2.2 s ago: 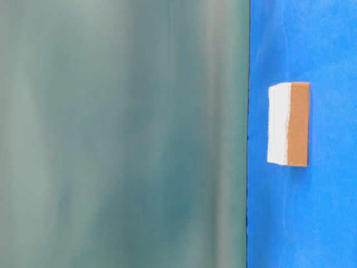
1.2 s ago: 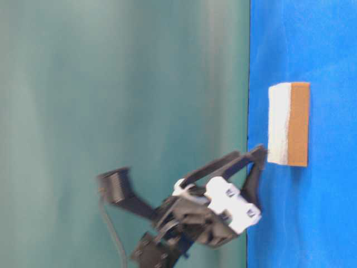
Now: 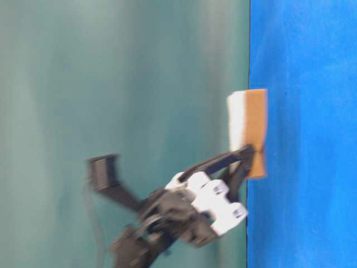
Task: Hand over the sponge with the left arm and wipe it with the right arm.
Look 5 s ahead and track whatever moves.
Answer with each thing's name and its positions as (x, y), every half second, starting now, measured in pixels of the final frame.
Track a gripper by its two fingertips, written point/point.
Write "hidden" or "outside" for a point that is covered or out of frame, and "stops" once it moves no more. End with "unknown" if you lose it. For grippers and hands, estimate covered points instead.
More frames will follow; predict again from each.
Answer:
orange and white sponge: (248, 134) (232, 143) (215, 153) (208, 157) (210, 158) (214, 158) (215, 156) (208, 135) (283, 123) (342, 115) (324, 114)
robot's left gripper: (244, 147)/(252, 146) (202, 173)/(207, 178) (203, 173)/(209, 178) (202, 173)/(207, 177) (202, 173)/(208, 178) (202, 173)/(207, 177) (192, 167)/(204, 176) (114, 241)/outside outside outside outside
robot's right gripper: outside outside outside/(121, 5) (154, 83)/(153, 100) (218, 139)/(204, 140) (235, 144)/(224, 144) (236, 139)/(226, 140) (228, 117)/(219, 120) (252, 113)/(240, 117) outside (334, 107)/(317, 106)

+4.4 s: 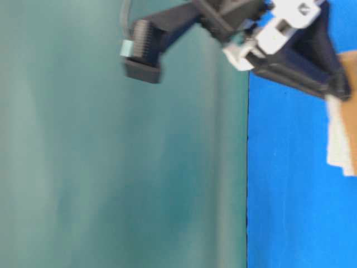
orange and white sponge: (345, 114) (332, 116) (288, 107) (311, 118) (342, 134) (320, 122) (298, 110) (340, 133) (346, 118) (328, 114) (326, 115)
robot's right gripper: outside/(348, 107) (348, 107)/(330, 107) (303, 103)/(291, 99) (356, 103)/(337, 104) outside (310, 103)/(296, 101) (306, 104)/(292, 102) outside outside (333, 107)/(316, 107) (340, 110)/(322, 110)

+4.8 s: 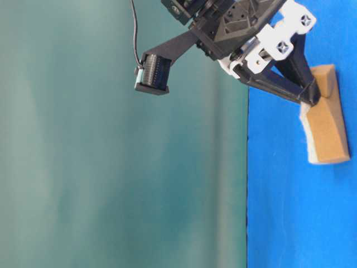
orange and white sponge: (324, 115) (329, 115) stops
robot's right gripper: (338, 109)/(320, 110) outside/(319, 112) (306, 111)/(272, 114) (188, 88)/(176, 95) (152, 53)/(146, 67) outside outside outside stops

